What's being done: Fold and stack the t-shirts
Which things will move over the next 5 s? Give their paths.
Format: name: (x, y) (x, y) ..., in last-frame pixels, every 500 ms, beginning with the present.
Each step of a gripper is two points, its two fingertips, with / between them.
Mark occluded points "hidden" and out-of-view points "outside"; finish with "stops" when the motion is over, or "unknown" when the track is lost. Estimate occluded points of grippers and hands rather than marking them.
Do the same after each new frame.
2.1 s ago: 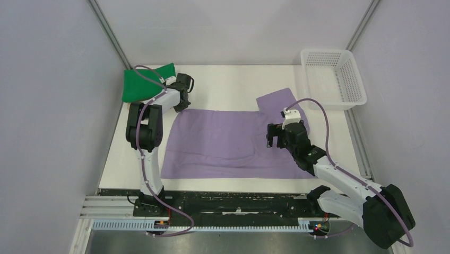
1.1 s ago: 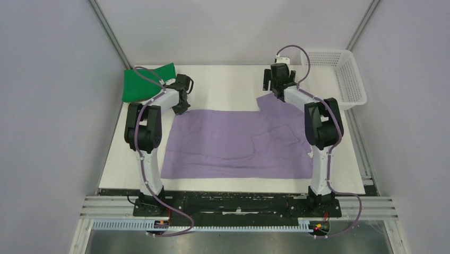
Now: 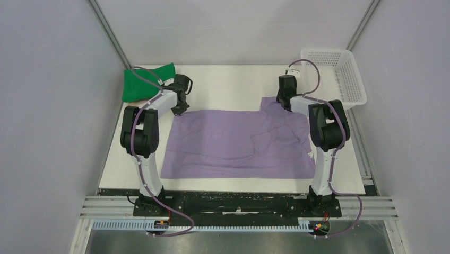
purple t-shirt: (241, 142) (240, 145) (239, 150) (239, 154) (239, 154) (239, 154) (239, 154) (239, 154) (238, 152) (232, 140) (232, 129)
robot's left gripper: (180, 113)/(180, 113) (179, 117)/(179, 117) (173, 125)/(173, 125) (172, 135)/(172, 135) (157, 147)/(174, 135) (182, 144)/(199, 134) (182, 147)/(199, 138) (181, 146)/(198, 136) (186, 151)/(203, 143) (188, 151)/(204, 144) (214, 160)/(230, 158)
robot's right gripper: (284, 97)/(284, 97) (294, 105)/(294, 105) (297, 122)/(297, 122) (300, 146)/(301, 146) (282, 174)/(301, 170) (273, 154)/(293, 150) (263, 170)/(278, 163) (264, 179)/(279, 171) (266, 159)/(284, 159) (264, 122)/(281, 126) (238, 79)/(252, 81)

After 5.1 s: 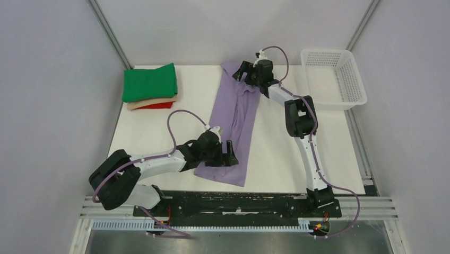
purple t-shirt: (231, 126) (231, 126) (231, 126) (231, 126) (231, 126) (231, 126) (231, 128) (232, 122) (233, 112) stops
robot's left gripper: (221, 163)/(238, 163) (219, 166)/(237, 168) (197, 170)/(213, 169) (199, 176)/(203, 175) (201, 176)/(201, 176) (201, 177)/(201, 177) (201, 182)/(201, 182) (212, 154)/(212, 154) (211, 121)/(211, 121) (215, 108)/(215, 108) (211, 107)/(221, 103)
robot's right gripper: (233, 76)/(246, 79) (227, 76)/(241, 76) (236, 113)/(252, 103) (239, 160)/(252, 147) (243, 189)/(251, 174) (246, 183)/(247, 180) (247, 190)/(247, 190) (247, 162)/(247, 162) (247, 129)/(248, 129) (253, 115)/(253, 115) (250, 115)/(257, 113)

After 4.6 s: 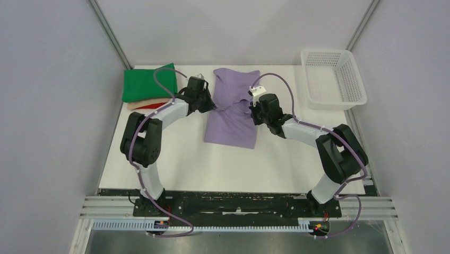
purple t-shirt: (233, 109) (233, 108) (233, 108) (234, 107) (234, 107) (234, 107) (234, 107) (232, 108) (230, 113) (225, 137) (222, 145)
robot's left gripper: (216, 107)/(216, 107) (208, 106)/(223, 101) (197, 124)/(213, 117) (195, 147)/(210, 139) (205, 141)/(210, 138) (209, 139)/(209, 139) (208, 139)/(208, 139) (205, 140)/(205, 140) (201, 140)/(201, 140) (185, 140)/(185, 140) (180, 137)/(180, 137)
robot's right gripper: (253, 114)/(253, 114) (248, 114)/(261, 109) (250, 131)/(265, 124) (243, 153)/(256, 142) (246, 151)/(260, 139) (244, 152)/(256, 139) (242, 150)/(248, 140) (245, 147)/(248, 142) (242, 152)/(243, 151) (222, 175)/(222, 175) (221, 175)/(221, 174)

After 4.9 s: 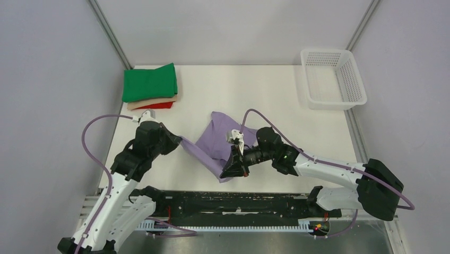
purple t-shirt: (222, 145) (220, 143) (223, 140) (226, 137) (226, 136) (226, 137) (229, 137) (233, 139) stops
robot's left gripper: (180, 138)/(180, 138) (192, 121)/(192, 121) (205, 112)/(205, 112) (214, 109)/(214, 109) (210, 108)/(225, 100) (220, 114)/(236, 108) (221, 116)/(237, 110) (215, 128)/(231, 122) (217, 115)/(233, 108) (216, 117)/(232, 110) (200, 114)/(218, 110)
robot's right gripper: (220, 177)/(220, 176) (238, 149)/(238, 149) (249, 139)/(249, 139) (254, 135)/(254, 134) (260, 129)/(270, 126) (236, 141)/(246, 132) (241, 133)/(256, 127) (246, 128)/(261, 121) (247, 121)/(263, 113) (255, 128)/(272, 120) (269, 129)/(289, 123)

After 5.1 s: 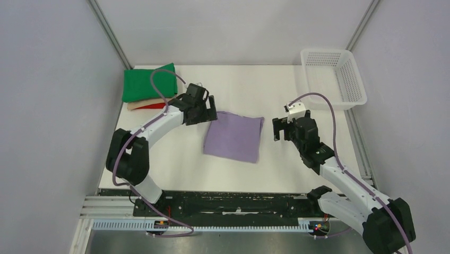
purple t-shirt: (233, 137) (234, 137) (235, 137) (231, 129) (203, 105) (181, 87) (175, 77) (171, 70) (164, 67) (157, 69) (153, 75)
robot's left gripper: (198, 122)/(216, 118) (208, 135)/(221, 133) (218, 134)/(222, 134) (214, 122)/(214, 122) (190, 92)/(190, 92) (168, 77)/(168, 77) (169, 65)/(169, 65) (167, 55)/(167, 55) (162, 52)/(162, 52) (147, 55)/(147, 55) (139, 66)/(140, 66)
robot's right gripper: (274, 126)/(295, 121) (282, 124)/(304, 121) (282, 124)/(304, 121) (282, 124)/(304, 122) (285, 126)/(307, 124) (286, 128)/(308, 127) stops

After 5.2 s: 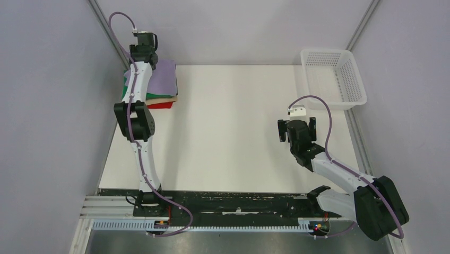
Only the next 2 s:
robot's left gripper: (132, 67)/(140, 66) (128, 67)/(147, 66) (156, 74)/(174, 67) (184, 123)/(200, 119) unknown
robot's right gripper: (286, 130)/(307, 128) (287, 128)/(308, 127) (287, 125)/(309, 125) (289, 135)/(311, 137) unknown

